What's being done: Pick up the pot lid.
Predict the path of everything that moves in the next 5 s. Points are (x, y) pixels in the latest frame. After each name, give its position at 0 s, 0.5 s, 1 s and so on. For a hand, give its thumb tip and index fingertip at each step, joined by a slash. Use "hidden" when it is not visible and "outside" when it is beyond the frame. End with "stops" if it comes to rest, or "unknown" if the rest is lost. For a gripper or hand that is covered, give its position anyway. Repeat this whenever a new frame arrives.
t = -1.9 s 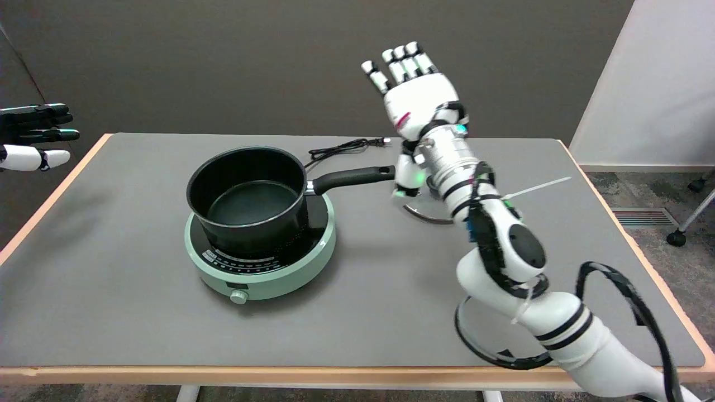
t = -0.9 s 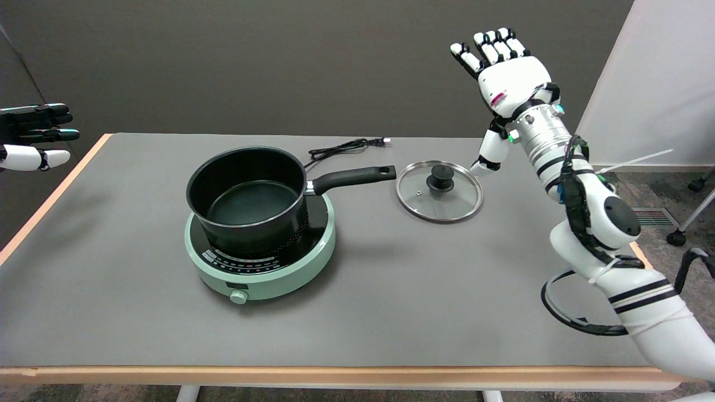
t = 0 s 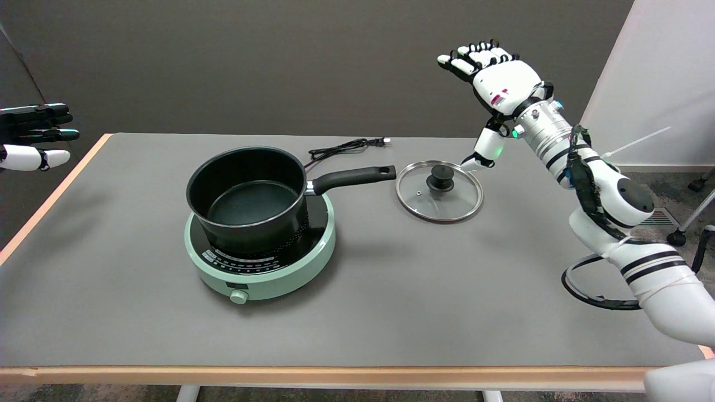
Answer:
right robot hand: (463, 165)/(440, 59) (460, 165)/(438, 56) (445, 117)/(440, 88) (441, 132)/(436, 97) (437, 146)/(432, 106) (430, 160)/(426, 118) (424, 174)/(420, 132) (427, 186)/(421, 147) (430, 187)/(425, 155) (432, 184)/(429, 162) (432, 184)/(427, 165)

